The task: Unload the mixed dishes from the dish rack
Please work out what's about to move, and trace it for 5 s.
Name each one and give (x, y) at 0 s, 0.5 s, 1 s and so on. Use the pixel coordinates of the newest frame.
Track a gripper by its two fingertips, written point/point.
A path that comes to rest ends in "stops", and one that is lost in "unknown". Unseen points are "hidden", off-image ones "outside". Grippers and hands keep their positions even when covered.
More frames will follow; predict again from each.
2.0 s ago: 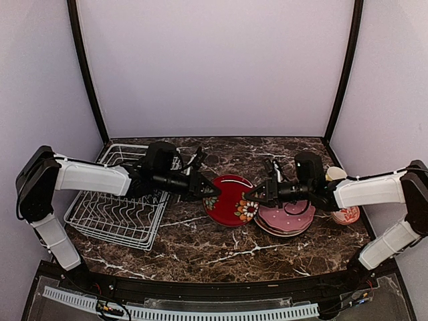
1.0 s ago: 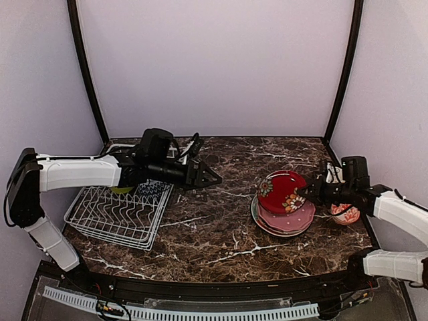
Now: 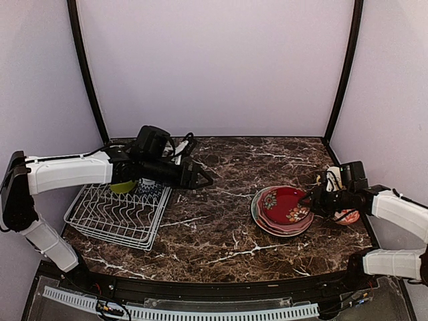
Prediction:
robot's left gripper: (198, 183)/(212, 183) (159, 163)/(177, 162) (120, 163)/(143, 165) (136, 185)/(153, 179) (138, 181)/(153, 175) (140, 183)/(155, 177) (143, 185)/(160, 176) (144, 186)/(161, 175) (145, 186)/(162, 173) (148, 179)/(159, 171) (142, 190)/(159, 177)
robot's right gripper: (299, 201)/(306, 206) (300, 197)/(315, 207) (303, 192)/(321, 202) stops

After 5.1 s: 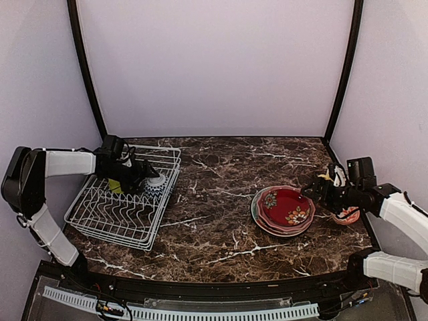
blue and white patterned bowl: (155, 185) (157, 181) (160, 175) (161, 174) (161, 173) (162, 172) (162, 171) (167, 153) (192, 132) (238, 160) (246, 162)
robot's left gripper: (143, 190)/(159, 176) (146, 190)/(162, 172) (153, 188)/(168, 170) (155, 188)/(167, 168) (155, 186)/(164, 165) (155, 184)/(163, 165) (155, 180)/(161, 165) (149, 165)/(155, 149) (182, 141)/(184, 128) (225, 169)/(225, 156) (232, 171)/(231, 157)
robot's right gripper: (302, 191)/(319, 202) (302, 191)/(319, 202) (303, 190)/(320, 201) (303, 192)/(320, 203) (304, 192)/(320, 203) (304, 191)/(321, 203) (304, 191)/(321, 202) (305, 185)/(322, 196) (267, 169)/(279, 177) (253, 158)/(252, 168) (251, 157)/(250, 159)

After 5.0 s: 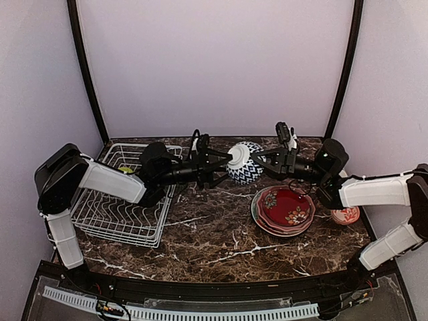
blue and white patterned bowl: (245, 162) (258, 159) (303, 163) (358, 205) (350, 206) (346, 211) stops
robot's left gripper: (232, 171)/(231, 158) (231, 173)/(228, 157) (205, 165)/(219, 158) (166, 145)/(186, 144) (156, 152)/(178, 151) (131, 159)/(156, 157) (114, 155)/(141, 154) (113, 157)/(140, 158) (107, 162)/(133, 164) (120, 171)/(139, 174) (136, 172)/(152, 172)
robot's right gripper: (251, 157)/(250, 159) (253, 156)/(252, 156) (290, 156)/(291, 157) (347, 193)/(349, 193) (339, 194)/(340, 195) (336, 198)/(341, 200) (332, 188)/(347, 196) (334, 203)/(338, 205) (324, 188)/(344, 198) (317, 181)/(337, 192) (315, 181)/(335, 191)

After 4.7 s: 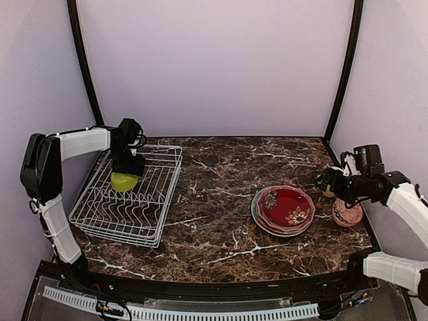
lime green bowl: (124, 180) (127, 179) (128, 179) (128, 179) (128, 179) (130, 177) (132, 174) (131, 165) (143, 146) (200, 145) (223, 147)
robot's left gripper: (125, 172)/(142, 175) (150, 176)/(165, 174) (143, 161)/(162, 158) (114, 173)/(133, 166) (113, 178)/(126, 170) (114, 180)/(133, 171) (123, 180)/(139, 170) (126, 173)/(137, 166) (130, 152)/(139, 145) (193, 146)/(195, 139) (220, 154)/(215, 143)
robot's right gripper: (315, 182)/(335, 192) (314, 181)/(333, 191) (312, 183)/(331, 193) (313, 184)/(332, 195) (313, 186)/(332, 196) (313, 185)/(331, 196) (312, 184)/(331, 195) (311, 185)/(330, 196) (307, 179)/(325, 190) (264, 167)/(271, 173) (230, 153)/(228, 159)

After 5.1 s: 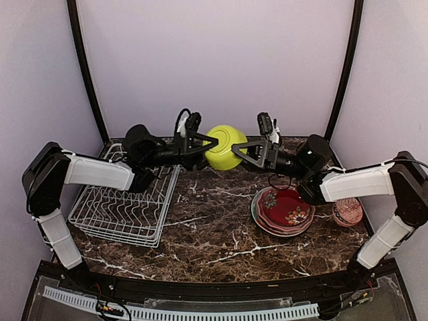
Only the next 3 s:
lime green bowl: (225, 147) (237, 140) (274, 138) (342, 186) (350, 202) (352, 209) (350, 207)
robot's left gripper: (223, 154)/(218, 143) (234, 146)/(224, 137) (204, 155)/(210, 147) (169, 139)/(187, 147) (150, 135)/(171, 149) (148, 137)/(170, 151) (132, 125)/(156, 137)
robot's right gripper: (233, 148)/(228, 152) (242, 135)/(239, 135) (265, 130)/(265, 130) (327, 174)/(329, 175) (342, 198)/(343, 199) (339, 198)/(346, 203) (338, 152)/(360, 165)

